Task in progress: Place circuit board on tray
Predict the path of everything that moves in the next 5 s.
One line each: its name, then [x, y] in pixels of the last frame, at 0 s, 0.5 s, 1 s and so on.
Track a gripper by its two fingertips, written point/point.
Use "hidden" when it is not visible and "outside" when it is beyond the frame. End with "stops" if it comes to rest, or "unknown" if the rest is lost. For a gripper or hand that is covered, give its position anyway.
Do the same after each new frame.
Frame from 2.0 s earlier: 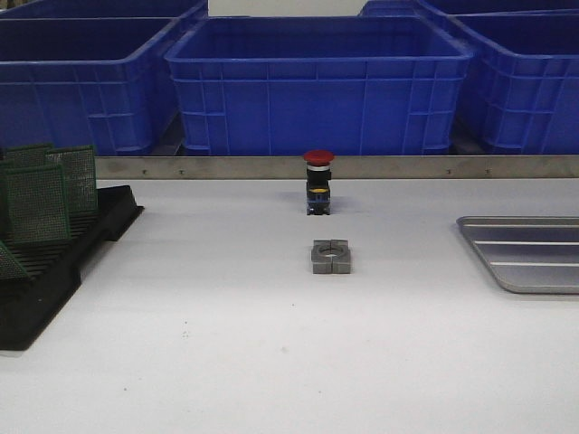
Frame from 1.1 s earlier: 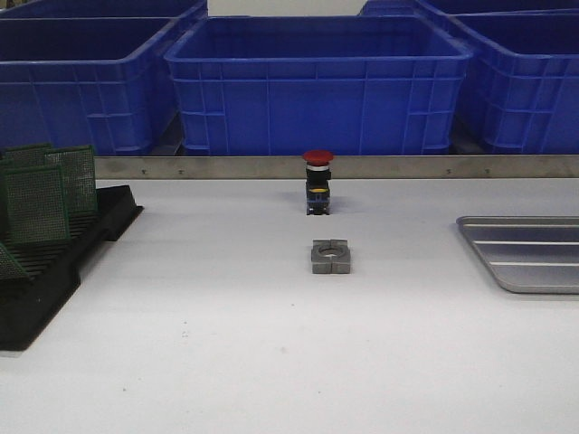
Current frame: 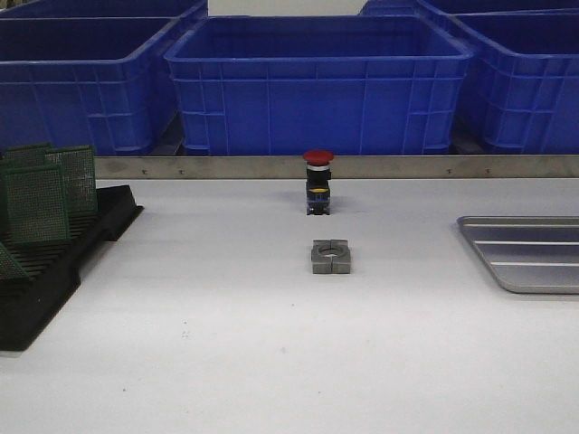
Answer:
green perforated circuit board: hidden hidden hidden hidden hidden hidden [142, 156] [169, 188] [176, 187] [182, 184] [184, 182]
robot's left gripper: outside outside outside outside outside outside [20, 103]/[20, 104] [159, 179]/[160, 180] [164, 174]/[164, 175] [168, 169]/[168, 170] [170, 168]/[170, 169]

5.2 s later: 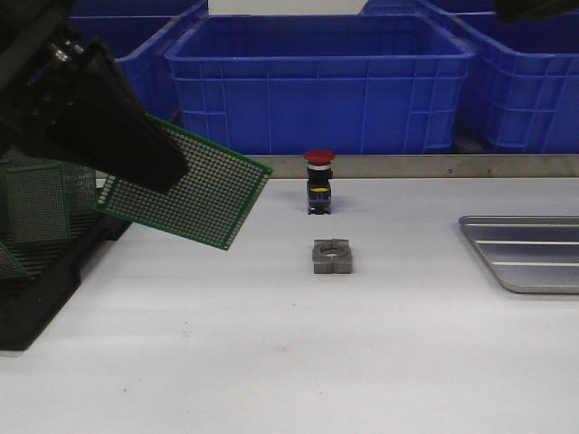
green perforated circuit board: [184, 182] [184, 182] [182, 187] [185, 188] [248, 169] [437, 149] [483, 205] [513, 243] stops
robot's left gripper: [170, 168]/[170, 169] [170, 168]/[170, 169] [170, 168]/[170, 169] [168, 172]/[168, 176] [162, 72]/[175, 114] [163, 51]/[178, 93] [163, 52]/[177, 93] [156, 22]/[170, 63] outside outside outside
robot's right gripper: outside [312, 96]/[325, 71] [229, 169]/[241, 149] [234, 181]/[235, 179] [283, 158]/[284, 158] [482, 147]/[483, 147] [529, 200]/[538, 204] [524, 180]/[572, 192] [545, 108]/outside [542, 110]/outside [540, 111]/outside

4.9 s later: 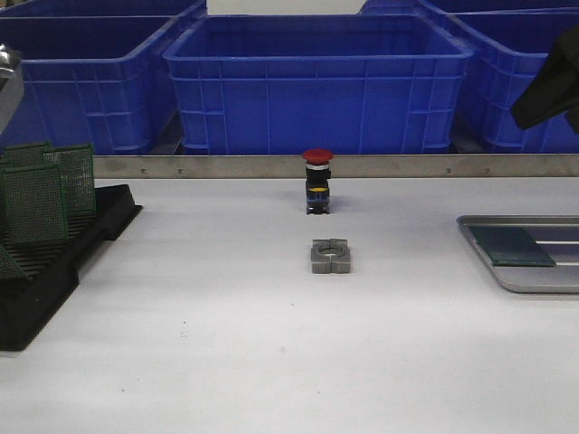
green perforated circuit board: [5, 261] [5, 261] [13, 229] [51, 183] [157, 147] [196, 145] [222, 134] [356, 141] [517, 176] [522, 230] [525, 251]
robot's left gripper: outside outside outside [67, 149]/[66, 150] [173, 111]/[173, 112] [211, 94]/[211, 95] [222, 70]/[223, 76] outside outside outside outside
robot's right gripper: [540, 111]/outside [540, 111]/outside [542, 107]/outside [487, 118]/[519, 113] [334, 131]/[340, 109] [253, 137]/[263, 114] [258, 125]/[259, 124] [400, 122]/[401, 122] [562, 200]/[563, 200] [575, 169]/outside outside

